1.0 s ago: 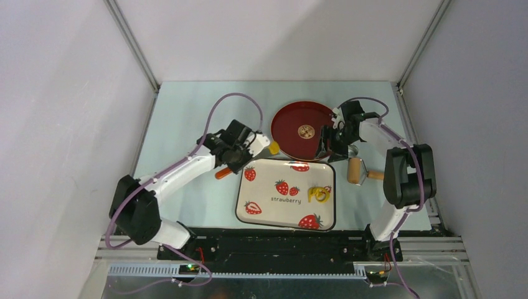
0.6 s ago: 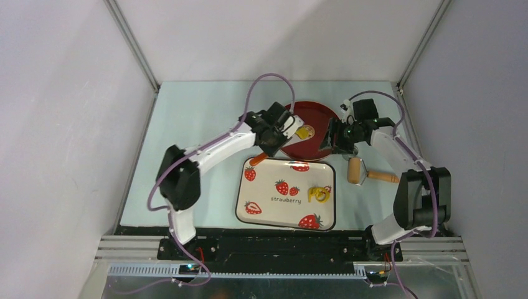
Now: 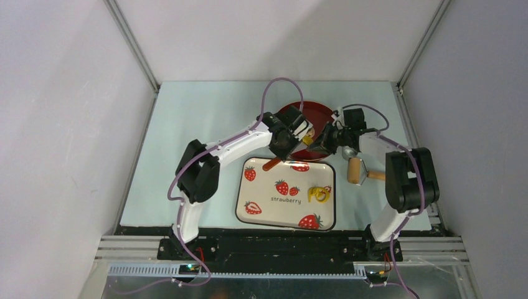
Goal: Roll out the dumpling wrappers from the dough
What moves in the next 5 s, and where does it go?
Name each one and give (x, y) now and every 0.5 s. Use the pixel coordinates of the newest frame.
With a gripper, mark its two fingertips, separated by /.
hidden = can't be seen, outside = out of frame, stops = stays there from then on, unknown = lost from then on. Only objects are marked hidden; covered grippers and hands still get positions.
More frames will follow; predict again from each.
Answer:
metal spatula with orange handle: (289, 153) (290, 154) (292, 150) (292, 147) (283, 148) (257, 149) (233, 156) (227, 169) stops
robot's left gripper: (281, 157)/(284, 160) (281, 159)/(284, 162) (282, 155)/(285, 158) (283, 153)/(286, 155) (274, 154)/(277, 156) (255, 149)/(259, 151) (223, 166)/(227, 168) (211, 172)/(232, 176) (192, 148)/(215, 146) (169, 160)/(192, 152) (168, 157)/(190, 150)
robot's right gripper: (307, 149)/(307, 149) (296, 147)/(296, 147) (302, 145)/(302, 145) (306, 141)/(306, 141) (308, 143)/(308, 143) (305, 144)/(310, 146) (320, 144)/(328, 148) (328, 149)/(345, 157) (343, 151)/(363, 160) (355, 170)/(377, 176) (357, 156)/(378, 161)

